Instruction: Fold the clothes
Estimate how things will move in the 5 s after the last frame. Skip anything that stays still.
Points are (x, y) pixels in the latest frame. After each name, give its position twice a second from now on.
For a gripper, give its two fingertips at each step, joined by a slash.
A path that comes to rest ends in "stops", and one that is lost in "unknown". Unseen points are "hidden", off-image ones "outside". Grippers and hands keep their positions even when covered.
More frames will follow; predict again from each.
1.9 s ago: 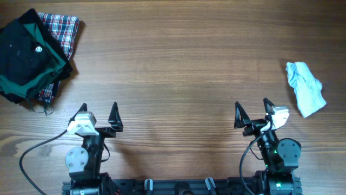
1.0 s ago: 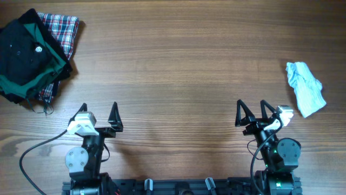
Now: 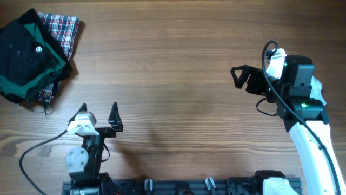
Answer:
light blue striped baby pants: (306, 89) (306, 89) hidden hidden hidden (306, 89) (306, 89) (306, 89) (275, 66) (241, 49) (217, 51)
robot's left gripper: (86, 104)/(114, 103) (86, 103)/(114, 102) (100, 92)/(125, 97) (130, 43)/(155, 46) (145, 33)/(172, 43) (153, 40)/(178, 50) (155, 44)/(179, 53) (155, 45)/(179, 54) (147, 42)/(173, 50) (124, 40)/(150, 41) (125, 43)/(151, 44)
robot's right gripper: (233, 70)/(255, 76) (234, 74)/(257, 80) (245, 66)/(272, 71) (272, 45)/(301, 55) (289, 55)/(310, 68) (294, 52)/(314, 62) (289, 63)/(306, 71) (299, 66)/(299, 66) (292, 39)/(292, 39) (231, 20)/(231, 20) (206, 27)/(206, 27)

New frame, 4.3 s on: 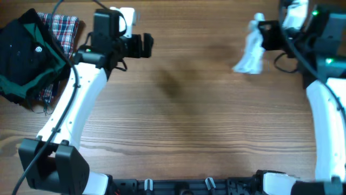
light blue striped baby pants: (251, 49) (227, 51) (202, 52) (190, 53) (188, 54) (190, 55) (194, 54) (194, 54) (191, 57) (190, 61) (189, 61)
robot's left gripper: (126, 39)/(152, 41) (124, 40)/(150, 41) (140, 47)/(162, 49) (166, 55)/(181, 67) (173, 55)/(186, 72) (168, 51)/(183, 68) (167, 44)/(184, 60) (162, 39)/(183, 48) (168, 36)/(180, 42) (174, 35)/(175, 36) (152, 36)/(165, 47)
robot's right gripper: (254, 23)/(254, 23) (212, 25)/(212, 25) (205, 24)/(205, 24) (203, 22)/(203, 21) (197, 23)/(197, 23) (201, 24)/(201, 24) (200, 26)/(200, 26) (200, 26)/(200, 26) (197, 29)/(197, 29) (197, 31)/(197, 31) (196, 32)/(196, 32)

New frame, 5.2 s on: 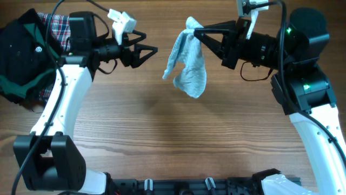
light blue striped baby pants: (189, 60) (190, 61) (192, 62) (190, 61) (190, 61) (196, 58) (205, 53) (205, 56) (201, 71) (196, 77) (195, 76)
robot's left gripper: (147, 37)/(157, 50) (162, 52)/(170, 67) (162, 52)/(171, 70) (171, 58)/(181, 77) (172, 56)/(181, 71) (171, 51)/(171, 51) (163, 44)/(163, 44) (166, 43)/(166, 43) (150, 53)/(150, 53) (149, 60)/(149, 61) (159, 58)/(159, 58)
robot's right gripper: (196, 32)/(196, 32) (196, 33)/(197, 32) (196, 34)/(196, 34) (196, 33)/(197, 33) (196, 34)/(196, 34) (200, 36)/(200, 36) (232, 31)/(232, 31) (236, 35)/(236, 35) (239, 60)/(239, 60) (229, 67)/(229, 67) (218, 62)/(218, 62)

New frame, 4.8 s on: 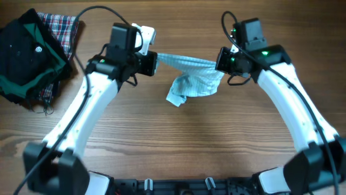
light blue striped baby pants: (194, 77) (197, 75) (199, 72) stops
robot's left gripper: (154, 59)/(154, 59) (161, 57)/(161, 57) (163, 53)/(163, 53) (163, 48)/(166, 49) (150, 45)/(172, 50) (152, 73)/(171, 76) (158, 88)/(173, 94) (167, 89)/(181, 95) (170, 92)/(184, 93) (163, 95)/(177, 92) (175, 97)/(181, 96)
robot's right gripper: (221, 63)/(221, 63) (221, 59)/(221, 59) (227, 47)/(227, 47) (228, 50)/(228, 50) (224, 43)/(246, 50) (226, 48)/(251, 54) (224, 51)/(249, 57) (223, 52)/(248, 57) (223, 53)/(248, 58) stops

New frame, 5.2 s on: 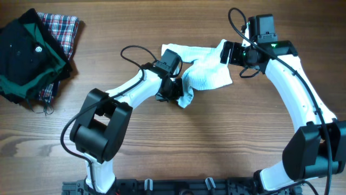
light blue striped baby pants: (201, 71) (200, 70) (189, 67) (189, 67) (189, 67) (189, 67) (189, 67) (189, 67) (189, 67) (189, 67) (185, 67)
robot's left gripper: (179, 97)/(179, 97) (169, 91)/(169, 91) (147, 68)/(154, 67) (142, 77)/(158, 76) (146, 79)/(163, 79) (143, 78)/(161, 77) (133, 60)/(154, 58) (122, 56)/(146, 54) (110, 52)/(136, 49) stops
robot's right gripper: (222, 55)/(247, 59) (222, 56)/(247, 60) (223, 65)/(248, 69) (229, 50)/(230, 50) (189, 47)/(189, 47) (182, 53)/(183, 53) (183, 52)/(183, 52) (182, 51)/(182, 51) (173, 54)/(173, 54) (171, 54)/(171, 54) (160, 59)/(160, 59)

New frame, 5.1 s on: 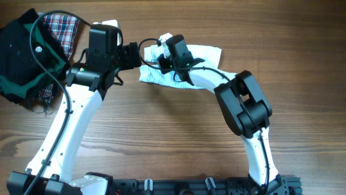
robot's left gripper: (110, 53)/(136, 50) (109, 56)/(136, 53) (126, 57)/(151, 57) (133, 43)/(155, 45) (139, 45)/(159, 47) (141, 48)/(159, 51) (148, 45)/(165, 49) (143, 45)/(161, 48) (140, 45)/(159, 47) (139, 45)/(157, 47) (129, 41)/(148, 42)
robot's right gripper: (159, 58)/(161, 58) (160, 40)/(182, 36) (200, 40)/(222, 45) (211, 41)/(228, 47) (209, 48)/(225, 54) (210, 44)/(228, 50) (207, 50)/(223, 55) (207, 50)/(223, 55) (205, 46)/(221, 51) (200, 46)/(217, 49) (200, 46)/(217, 48)

